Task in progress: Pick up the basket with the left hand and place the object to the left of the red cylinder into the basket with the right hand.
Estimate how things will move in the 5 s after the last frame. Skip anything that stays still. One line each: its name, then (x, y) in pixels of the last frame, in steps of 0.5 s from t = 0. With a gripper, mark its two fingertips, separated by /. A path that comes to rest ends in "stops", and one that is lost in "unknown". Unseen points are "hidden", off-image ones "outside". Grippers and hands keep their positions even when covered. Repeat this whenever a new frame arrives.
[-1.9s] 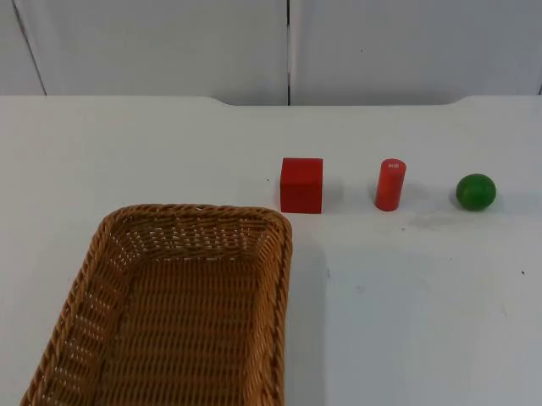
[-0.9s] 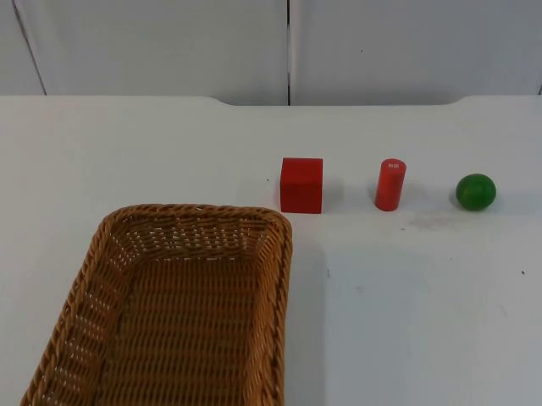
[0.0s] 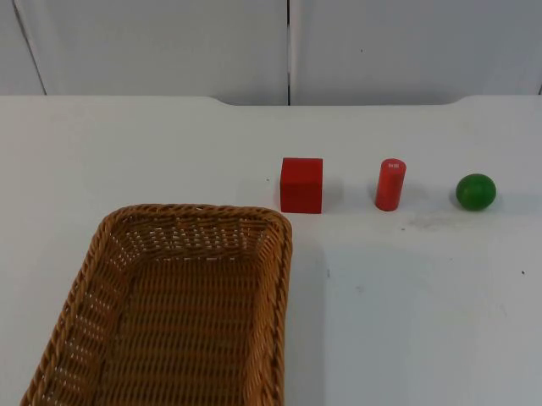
brown wicker basket: (165, 338) (165, 338) (165, 338) (165, 338) (165, 338) (165, 338) (165, 338) (165, 338) (165, 338) (158, 336) (150, 333)
robot's left gripper: outside outside outside outside outside outside/(21, 255) outside/(61, 262) (25, 296)/(100, 288) (50, 312)/(124, 309) (48, 318)/(123, 313) (74, 331)/(102, 328)

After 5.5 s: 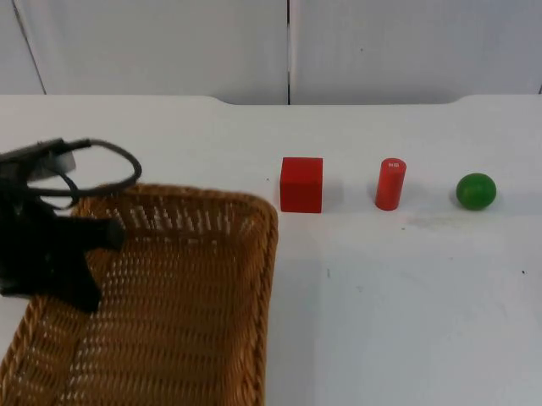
brown wicker basket: (142, 330) (135, 318) (125, 310) (111, 320) (110, 320) (109, 320) (108, 319) (108, 319) (110, 317) (115, 314) (120, 310)
robot's left gripper: (84, 307)/(94, 305) (67, 272)/(78, 268) (50, 284)/(63, 279) (31, 286)/(44, 282) (30, 287)/(43, 283) (30, 287)/(43, 283) (30, 287)/(43, 283) (30, 286)/(43, 283) (32, 282)/(45, 279) (40, 278)/(53, 273) (41, 277)/(54, 272)
robot's right gripper: outside outside outside outside outside outside outside outside (505, 1)/outside (401, 96)/(435, 57) (355, 143)/(374, 98)

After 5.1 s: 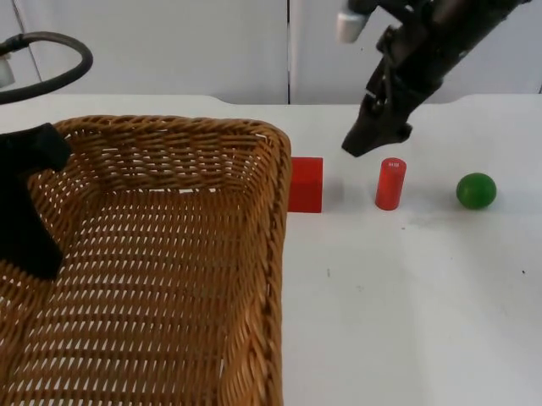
red cube: (302, 185) (302, 185) (302, 185) (302, 185) (304, 169) (316, 88) (329, 7) hidden hidden (273, 12) (201, 81)
robot's right gripper: (350, 148)/(367, 104) (305, 192)/(314, 148) (297, 222)/(307, 177) (295, 215)/(306, 170) (297, 202)/(303, 177) (301, 152)/(307, 126) (332, 20)/outside outside outside outside (203, 123)/(224, 88)

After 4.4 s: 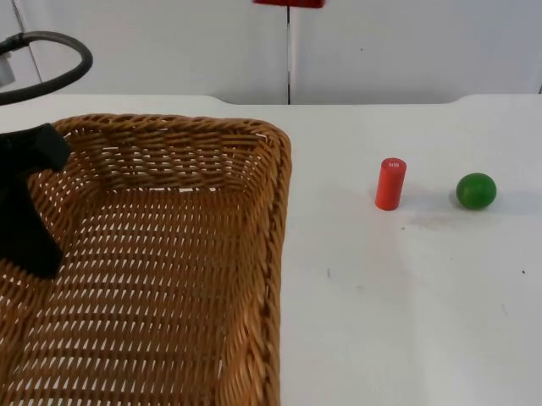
red cube: (290, 0) (206, 58) (184, 170) (178, 191) (189, 215) (200, 231) (200, 231) (200, 231) (200, 232) (200, 232) (199, 223)
robot's left gripper: (42, 275)/(54, 272) (42, 275)/(54, 272) (42, 275)/(54, 272) (42, 275)/(55, 271) (43, 275)/(56, 271) (43, 274)/(56, 270) (43, 274)/(56, 270) (43, 274)/(56, 270) (43, 274)/(56, 271) (43, 274)/(56, 270) (44, 264)/(57, 260)
robot's right gripper: outside (208, 88)/(229, 54) (179, 197)/(201, 156) (173, 224)/(195, 181) (167, 230)/(196, 177) (160, 197)/(198, 138) (219, 61)/(261, 1) outside outside outside outside

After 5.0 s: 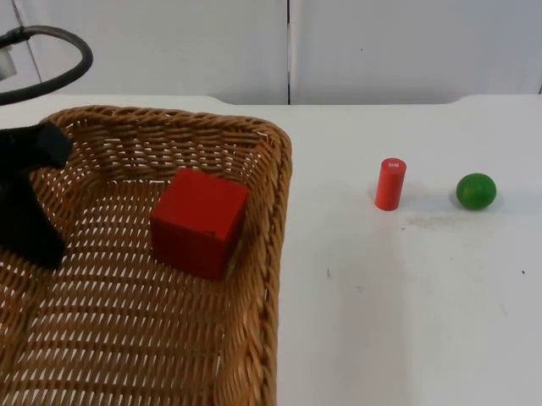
brown wicker basket: (117, 299) (122, 285) (139, 269) (135, 263) (138, 267) (141, 270) stops
red cube: (199, 223) (202, 215) (214, 213) (203, 212) (205, 219) (207, 223) stops
robot's left gripper: (44, 264)/(57, 260) (60, 253)/(71, 250) (95, 238)/(106, 235) (86, 243)/(95, 240) (102, 242)/(110, 239) (104, 249)/(112, 246) (90, 255)/(134, 239) (44, 218)/(104, 206) (14, 155)/(81, 139) outside/(47, 81) outside/(5, 77)

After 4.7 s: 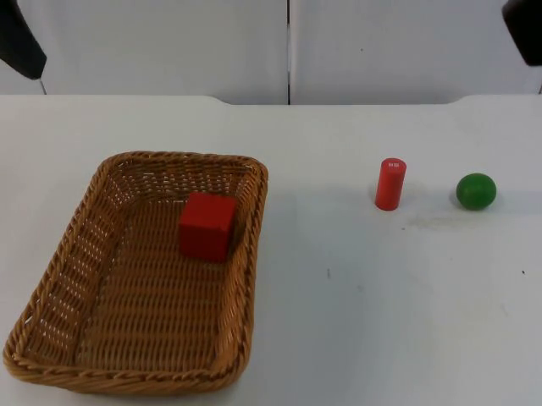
robot's left gripper: outside/(32, 68) outside outside outside outside outside stops
robot's right gripper: outside outside outside outside (499, 119)/(540, 57) (497, 117)/(539, 56) (532, 137)/outside outside stops

